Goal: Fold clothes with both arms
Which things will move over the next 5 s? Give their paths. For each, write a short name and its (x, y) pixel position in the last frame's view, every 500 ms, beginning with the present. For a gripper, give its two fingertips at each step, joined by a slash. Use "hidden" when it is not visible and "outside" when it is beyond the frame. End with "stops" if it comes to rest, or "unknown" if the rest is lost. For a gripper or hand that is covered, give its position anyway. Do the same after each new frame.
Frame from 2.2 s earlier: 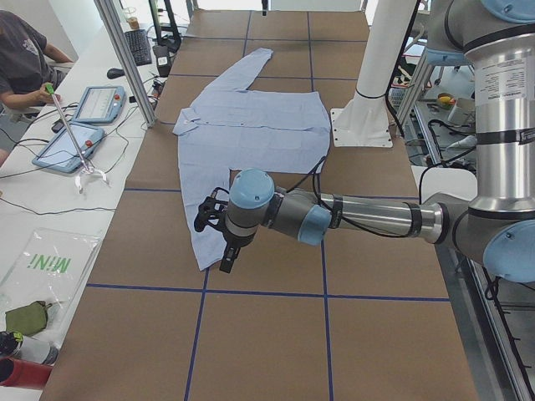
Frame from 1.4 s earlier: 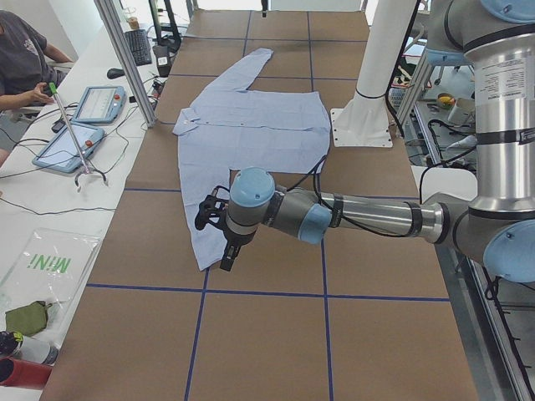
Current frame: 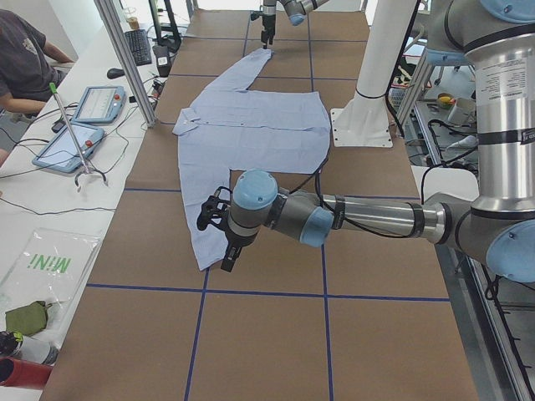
robot's right gripper: (265, 51)/(270, 46) (268, 52)/(273, 47) (269, 54)/(274, 50) (270, 54)/(273, 52) (270, 53)/(271, 53) (258, 51)/(258, 51) (240, 72)/(240, 72) (227, 102)/(227, 102) (223, 121)/(223, 121) (223, 125)/(224, 124) (224, 128)/(225, 127)

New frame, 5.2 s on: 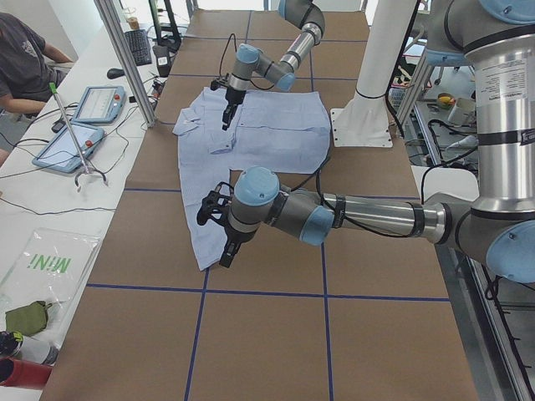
light blue shirt: (245, 147) (245, 147) (245, 147) (245, 147) (245, 147) (245, 146) (246, 143) (247, 140) (249, 135) (251, 132) (251, 131)
robot's left gripper: (226, 261)/(238, 234) (221, 268)/(233, 241) (219, 271)/(223, 245) (226, 266)/(227, 244) (223, 262)/(224, 243) (221, 257)/(222, 251) (214, 233)/(214, 233) (204, 173)/(204, 172) (221, 117)/(221, 117) (233, 96)/(233, 96) (242, 94)/(242, 94)
robot's right gripper: (224, 130)/(226, 128) (223, 126)/(231, 121) (230, 96)/(239, 92) (238, 74)/(245, 71) (241, 71)/(249, 68) (242, 70)/(249, 66) (242, 68)/(249, 64) (246, 57)/(251, 52) (248, 54)/(253, 48) stops

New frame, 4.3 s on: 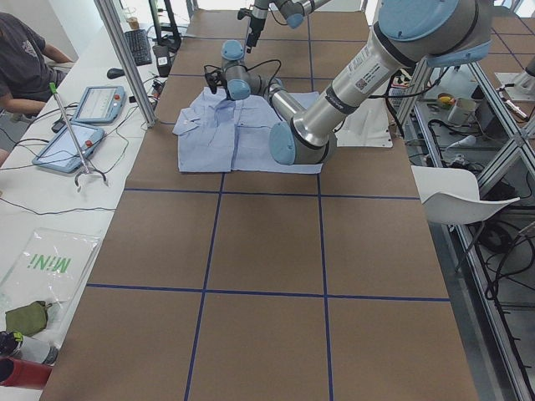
robot's left gripper: (229, 99)/(229, 99) (240, 94)/(240, 93) (244, 95)/(242, 90) (248, 100)/(243, 84) (257, 118)/(254, 99) (258, 128)/(256, 109) (259, 128)/(256, 110) (259, 128)/(256, 110) (259, 130)/(256, 111) (259, 130)/(256, 112) (269, 134)/(266, 116)
robot's right gripper: (248, 54)/(253, 48) (249, 54)/(254, 48) (250, 53)/(255, 47) (259, 59)/(264, 53) (288, 86)/(295, 81) (314, 96)/(322, 91) (316, 96)/(323, 91) (315, 96)/(321, 92) (314, 96)/(320, 92) (315, 95)/(317, 94) (313, 91)/(313, 91)

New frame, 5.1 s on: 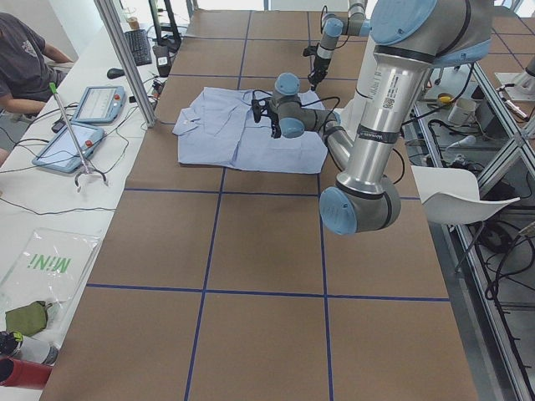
light blue shirt: (252, 130) (252, 130) (252, 130) (252, 130) (252, 130) (252, 130) (252, 129) (252, 128) (250, 127) (246, 127) (241, 127)
robot's left gripper: (272, 136)/(269, 118) (299, 156)/(294, 139) (311, 169)/(305, 155) (316, 175)/(309, 162) (317, 176)/(312, 164) (317, 174)/(313, 167) (316, 172)/(315, 171) (317, 165)/(317, 165) (324, 149)/(324, 149) (323, 138)/(323, 138) (289, 126)/(289, 126)
robot's right gripper: (312, 91)/(312, 91) (312, 90)/(312, 90) (312, 90)/(312, 90) (312, 90)/(312, 90) (312, 90)/(312, 90) (312, 90)/(312, 90) (312, 90)/(312, 90) (311, 89)/(311, 89) (310, 83)/(310, 83) (305, 74)/(305, 74) (286, 64)/(286, 64)

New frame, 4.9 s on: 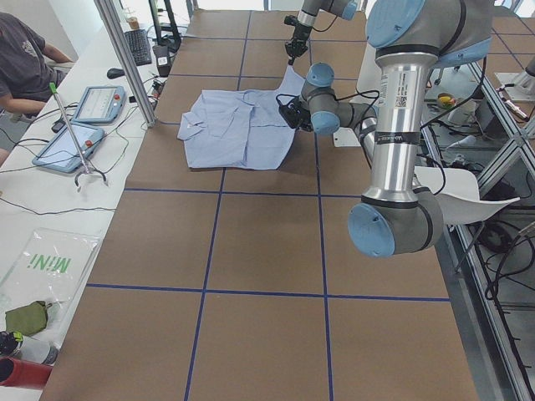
light blue shirt: (242, 127) (235, 127) (228, 128) stops
robot's left gripper: (297, 129)/(297, 128) (259, 120)/(259, 119) (232, 125)/(232, 125) (207, 144)/(207, 144) (190, 156)/(190, 156) (185, 161)/(185, 161) (185, 163)/(184, 161) (186, 165)/(184, 161) (187, 167)/(185, 160) stops
robot's right gripper: (289, 66)/(290, 66) (268, 54)/(268, 54) (252, 50)/(252, 50) (234, 62)/(234, 62) (218, 81)/(218, 81) (211, 84)/(211, 84) (206, 82)/(206, 82) (203, 83)/(204, 83) (207, 79)/(218, 80) (240, 86)/(252, 87) (244, 90)/(256, 90)

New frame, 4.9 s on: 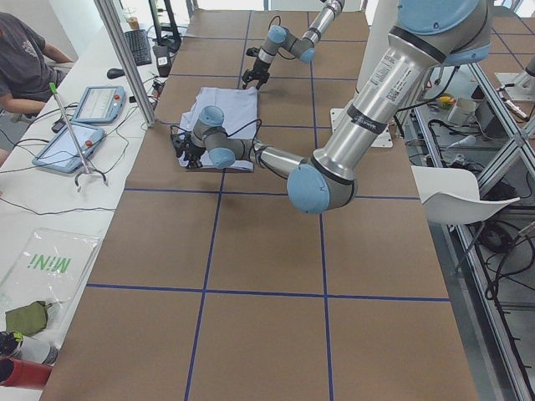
light blue shirt: (222, 129) (235, 123) (248, 117) (261, 112) (275, 111) (289, 110) (290, 111) (289, 113) (287, 114) (276, 119) (265, 123)
robot's left gripper: (189, 168)/(186, 161) (189, 167)/(186, 160) (197, 159)/(195, 153) (228, 153)/(226, 146) (262, 152)/(258, 144) (282, 150)/(276, 142) (286, 151)/(280, 143) (281, 150)/(280, 149) (267, 150)/(267, 150) (227, 143)/(227, 143) (201, 137)/(199, 131)
robot's right gripper: (244, 89)/(256, 90) (247, 92)/(254, 92) (270, 86)/(270, 86) (312, 88)/(312, 88) (340, 88)/(341, 88) (338, 85)/(343, 82) (313, 72)/(325, 67) (308, 73)/(320, 68) (306, 72)/(318, 68) (304, 75)/(316, 70) (291, 82)/(304, 80)

